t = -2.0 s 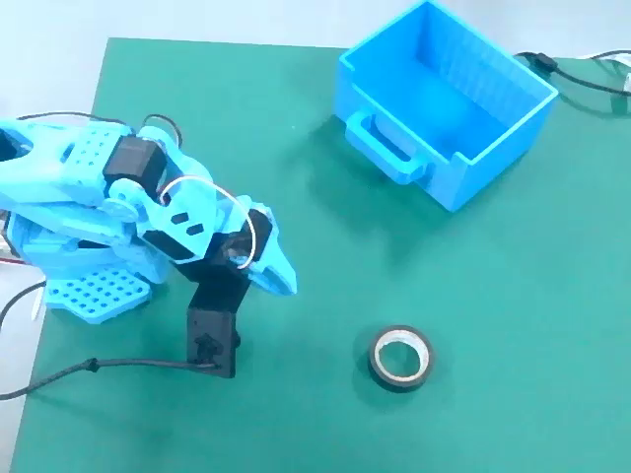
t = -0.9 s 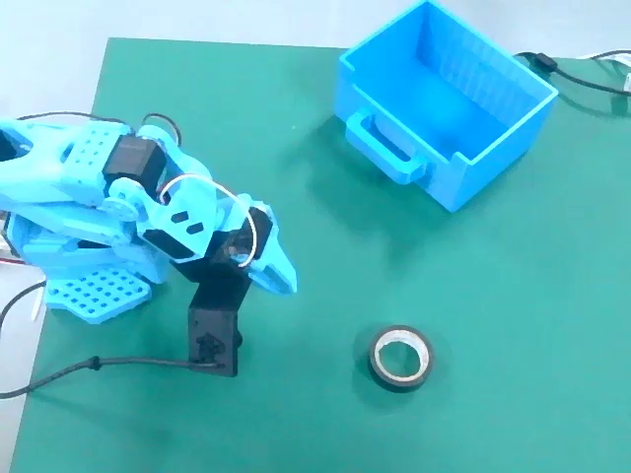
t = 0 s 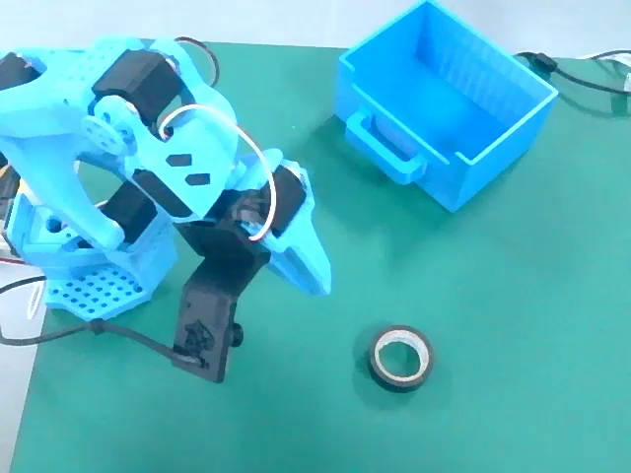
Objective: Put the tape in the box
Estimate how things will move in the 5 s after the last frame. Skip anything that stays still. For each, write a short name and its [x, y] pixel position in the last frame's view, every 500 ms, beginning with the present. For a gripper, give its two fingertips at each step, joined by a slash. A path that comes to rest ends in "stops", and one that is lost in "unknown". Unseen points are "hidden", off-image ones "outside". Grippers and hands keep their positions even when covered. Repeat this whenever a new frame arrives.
black tape roll: [400, 359] [400, 359] [400, 359] [400, 359] [400, 359] [400, 359] [400, 359] [389, 355] [389, 355] [426, 341] [465, 215]
gripper: [323, 291]/[323, 291] [332, 322]/[349, 328] [332, 333]/[362, 346] [344, 333]/[373, 343] [352, 339]/[380, 349] [349, 345]/[377, 354] [348, 346]/[376, 355] [348, 346]/[351, 346] [350, 346]/[352, 347] [386, 335]/[389, 335] [439, 218]/[442, 218]

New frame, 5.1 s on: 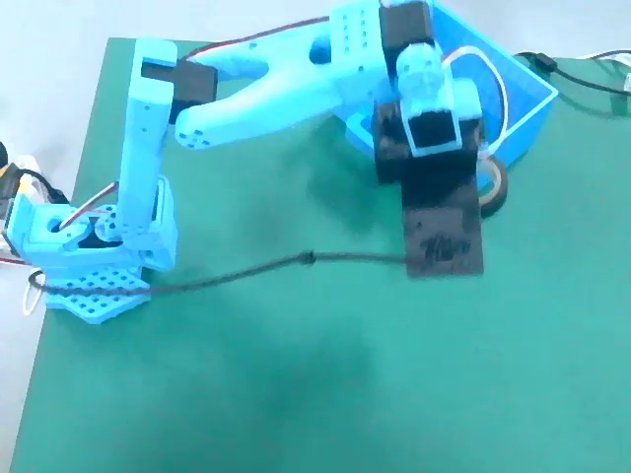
black tape roll: [472, 184] [472, 69] [460, 59] [457, 59] [451, 61] [443, 84] [436, 121] [436, 121] hidden hidden hidden
gripper: [438, 196]/[441, 196] [443, 89]/[446, 88] [436, 72]/[439, 71] [432, 77]/[434, 76] [429, 82]/[431, 81] [428, 83]/[430, 82] [429, 85]/[469, 59] [436, 92]/[477, 67] [452, 80]/[500, 51] [405, 112]/[463, 86] [323, 132]/[374, 104]

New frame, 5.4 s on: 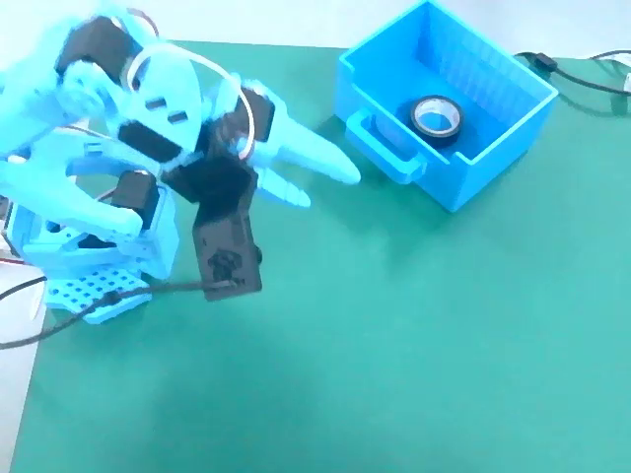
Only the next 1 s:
gripper: [314, 206]/[352, 188] [297, 258]/[329, 248] [283, 275]/[299, 271]

